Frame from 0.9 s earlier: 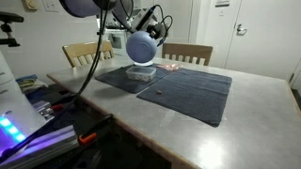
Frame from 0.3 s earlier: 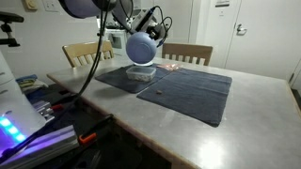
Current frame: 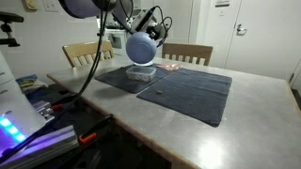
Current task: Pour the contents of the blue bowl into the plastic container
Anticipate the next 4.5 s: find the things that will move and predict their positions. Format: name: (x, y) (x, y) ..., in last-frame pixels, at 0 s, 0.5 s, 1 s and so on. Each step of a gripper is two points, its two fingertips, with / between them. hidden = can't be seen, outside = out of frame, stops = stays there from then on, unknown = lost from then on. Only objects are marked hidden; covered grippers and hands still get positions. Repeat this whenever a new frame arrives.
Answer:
blue bowl: (142, 48) (151, 51) (151, 52) (168, 49) (174, 48) (178, 51) (182, 54) (184, 61) (191, 67) (191, 70)
gripper: (151, 38)/(151, 39) (162, 43)/(162, 43) (162, 43)/(161, 44) (180, 42)/(180, 43) (185, 43)/(184, 43) (191, 50)/(190, 50) (190, 50)/(190, 51) (190, 57)/(190, 57) (194, 69)/(194, 68) (193, 73)/(192, 72)

